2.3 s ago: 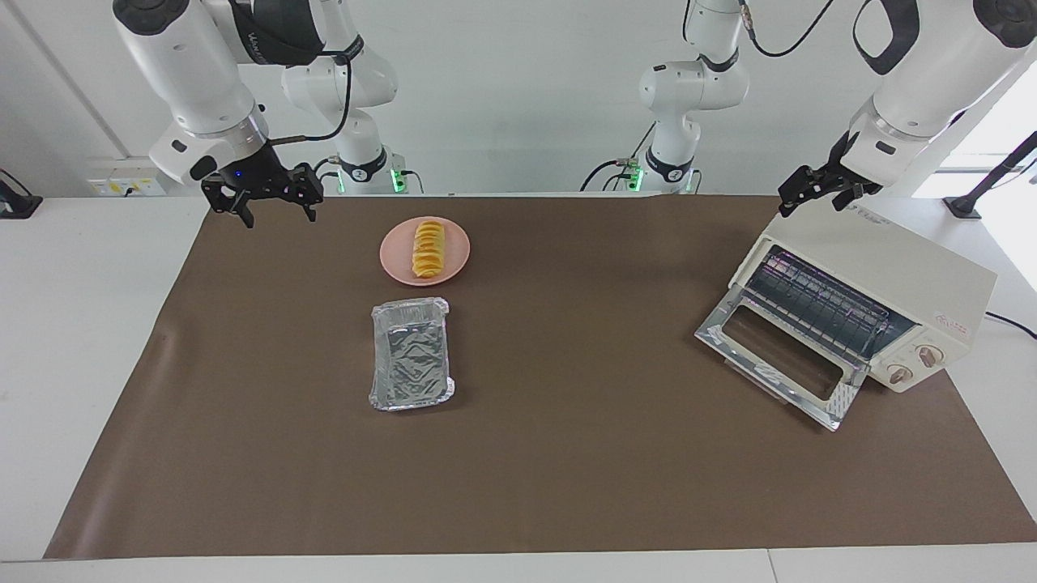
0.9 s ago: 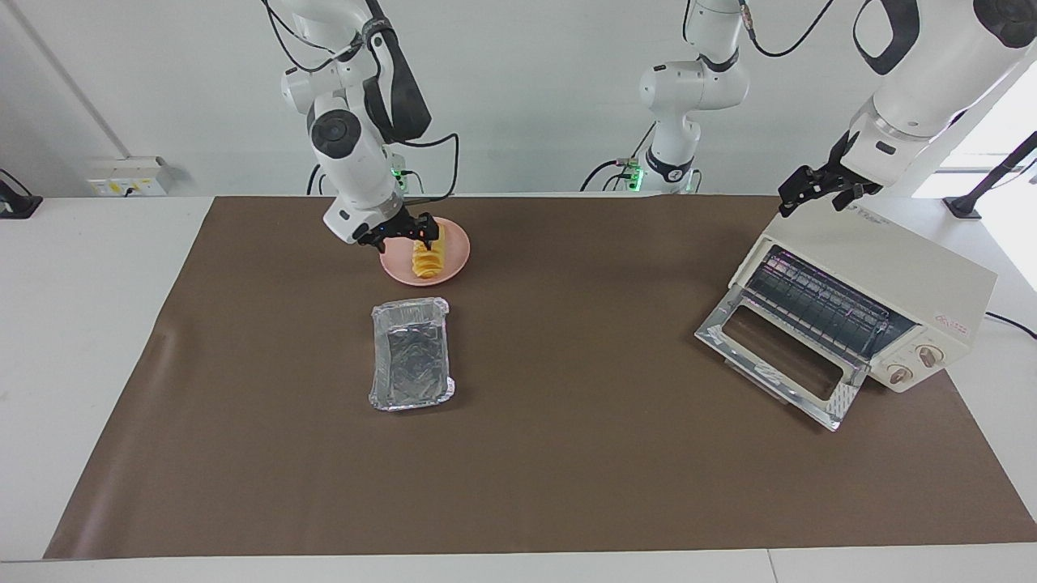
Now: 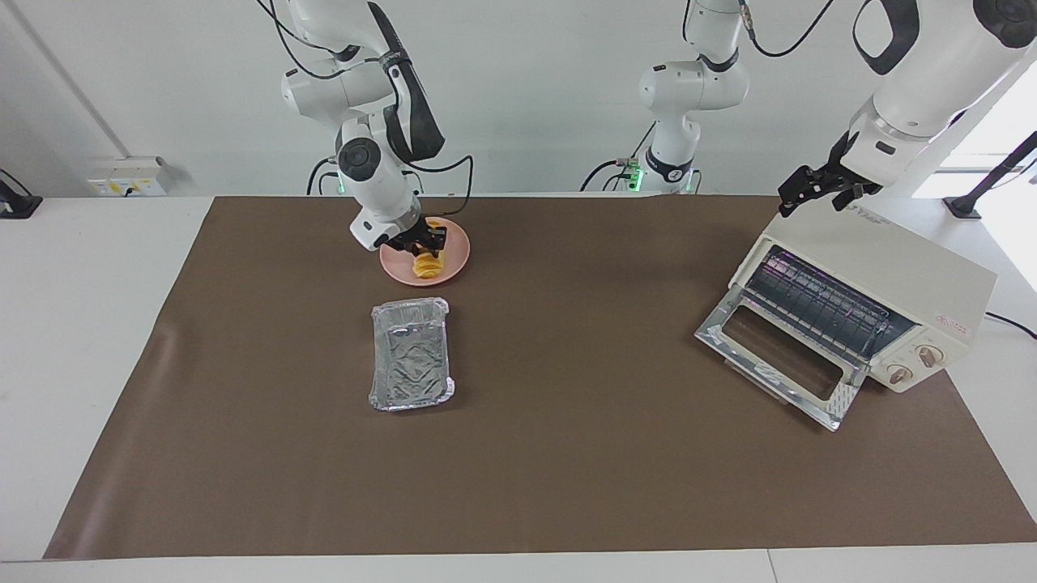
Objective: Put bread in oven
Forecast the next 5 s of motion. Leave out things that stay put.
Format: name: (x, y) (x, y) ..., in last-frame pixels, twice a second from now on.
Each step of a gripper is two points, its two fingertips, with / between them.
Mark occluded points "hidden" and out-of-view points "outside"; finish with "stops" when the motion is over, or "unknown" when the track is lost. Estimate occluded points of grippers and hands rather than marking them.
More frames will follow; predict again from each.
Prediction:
yellow ridged bread: (428, 248) (429, 249) (415, 289) (420, 341) (423, 359) (422, 361) (421, 361) (450, 361) (498, 361) (587, 359) (608, 363)
aluminium foil tray: (412, 353) (412, 353) (412, 353) (412, 353) (414, 352) (414, 351) (413, 351) (444, 351) (496, 349) (587, 347) (608, 351)
robot's right gripper: (417, 255)/(436, 255) (425, 249)/(429, 249) (402, 278)/(406, 277) (413, 360)/(417, 359) (410, 370)/(420, 368) (338, 365)/(387, 352) (352, 355)/(388, 346) (374, 350)/(375, 350) (453, 337)/(454, 337) (557, 339)/(558, 339) (558, 337)/(574, 335)

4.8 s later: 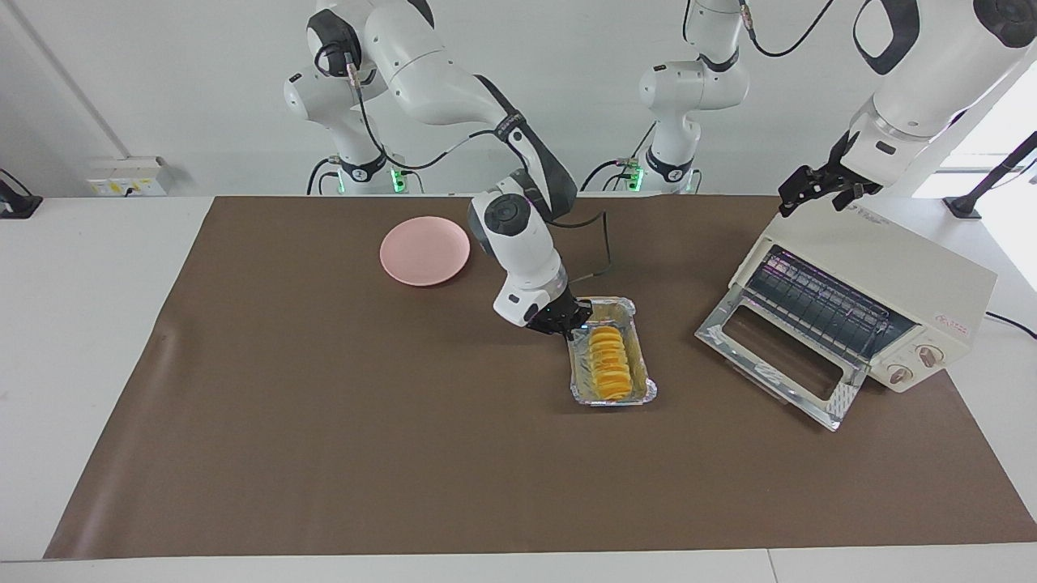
yellow ridged bread: (609, 363) (606, 363) (606, 363) (606, 363) (606, 363) (606, 363) (610, 366) (709, 371) (801, 356) (813, 339) (827, 316)
aluminium foil tray: (609, 351) (606, 351) (606, 351) (606, 351) (606, 351) (606, 351) (609, 354) (704, 360) (794, 348) (807, 332) (822, 309)
robot's left gripper: (788, 212)/(838, 206) (785, 214)/(835, 206) (707, 256)/(759, 251) (596, 336)/(647, 331) (549, 356)/(594, 351) (547, 359)/(583, 353) (575, 366)/(577, 366) (675, 376)/(676, 376) (777, 371)/(777, 371) (804, 345)/(805, 344) (812, 336)/(813, 336)
robot's right gripper: (567, 340)/(569, 339) (516, 324)/(554, 317) (358, 258)/(411, 244) (293, 234)/(349, 227) (254, 245)/(312, 240) stops

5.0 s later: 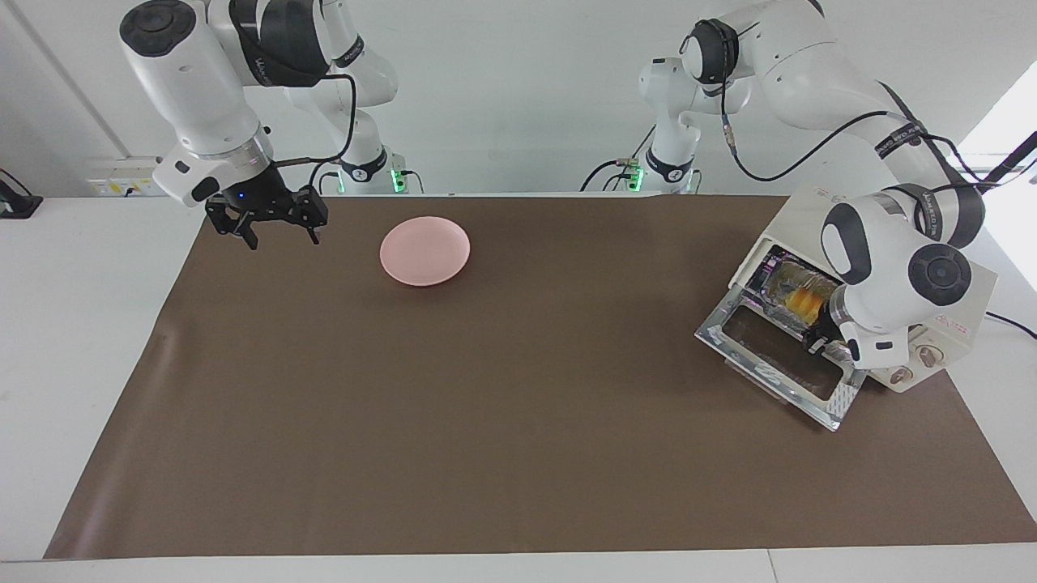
robot's left gripper: (812, 336)/(812, 336) (819, 328)/(820, 328) (812, 328)/(819, 320) (802, 344)/(834, 311) (809, 340)/(848, 311) (819, 294)/(865, 269) (819, 273)/(868, 253) (810, 257)/(857, 240) (804, 243)/(853, 230) (794, 232)/(843, 223) (782, 215)/(831, 208)

